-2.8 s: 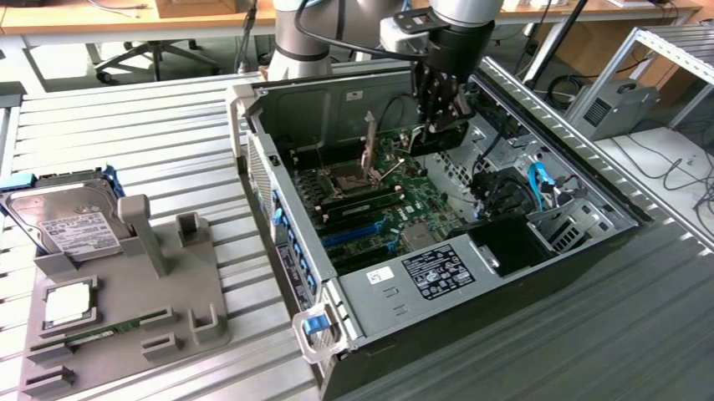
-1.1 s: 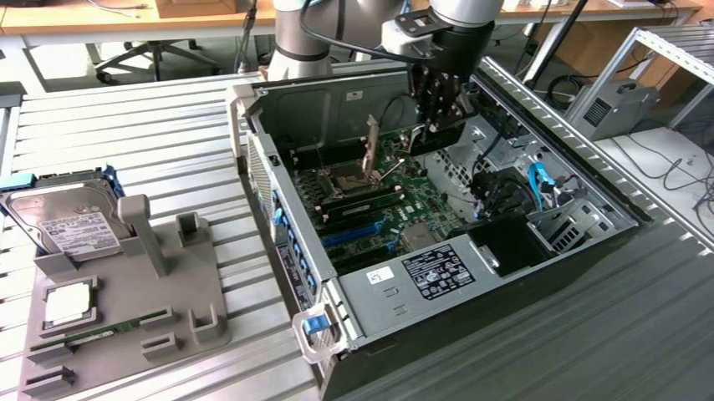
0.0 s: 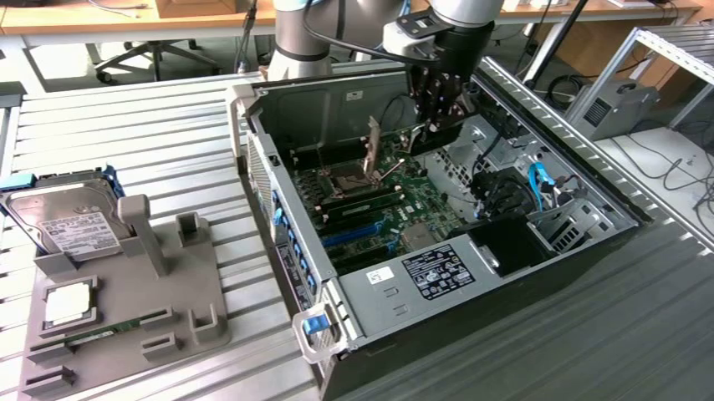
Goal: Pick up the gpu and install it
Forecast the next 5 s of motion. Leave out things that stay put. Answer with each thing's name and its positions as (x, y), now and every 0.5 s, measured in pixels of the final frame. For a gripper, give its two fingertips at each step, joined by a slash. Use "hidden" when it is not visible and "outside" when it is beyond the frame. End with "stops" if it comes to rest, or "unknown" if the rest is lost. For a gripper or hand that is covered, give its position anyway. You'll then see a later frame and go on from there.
black graphics card with metal bracket: (417, 140) (417, 140) (417, 140) (417, 140) (416, 141) (411, 142) (405, 143) stops
gripper: (422, 129)/(428, 136) (421, 129)/(428, 136) (421, 129)/(428, 136) (421, 129)/(428, 136) (422, 129)/(428, 137) (416, 132)/(422, 139) (410, 134)/(416, 141) stops

